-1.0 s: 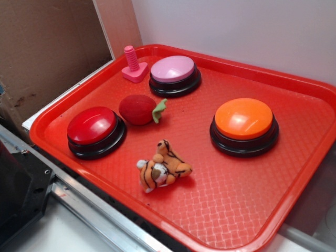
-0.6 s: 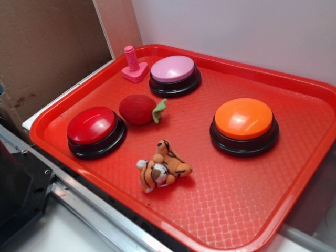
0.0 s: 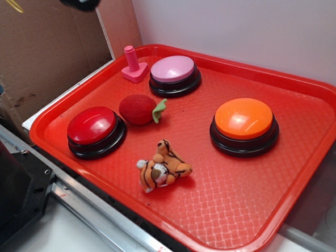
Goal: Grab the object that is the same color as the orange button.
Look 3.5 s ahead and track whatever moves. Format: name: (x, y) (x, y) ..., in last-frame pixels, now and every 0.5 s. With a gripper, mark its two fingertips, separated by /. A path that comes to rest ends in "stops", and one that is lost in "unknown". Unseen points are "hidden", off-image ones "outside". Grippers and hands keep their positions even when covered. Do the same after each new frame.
orange plush tiger: (164, 167) (164, 167) (164, 167) (164, 168) (163, 170) (101, 108) (33, 40) (9, 9)
black robot gripper: outside (84, 65)/(106, 91) (112, 129)/(132, 158) (154, 146)/(174, 172) (162, 162)/(173, 177) (97, 101)/(108, 114) (39, 45)/(50, 59) outside

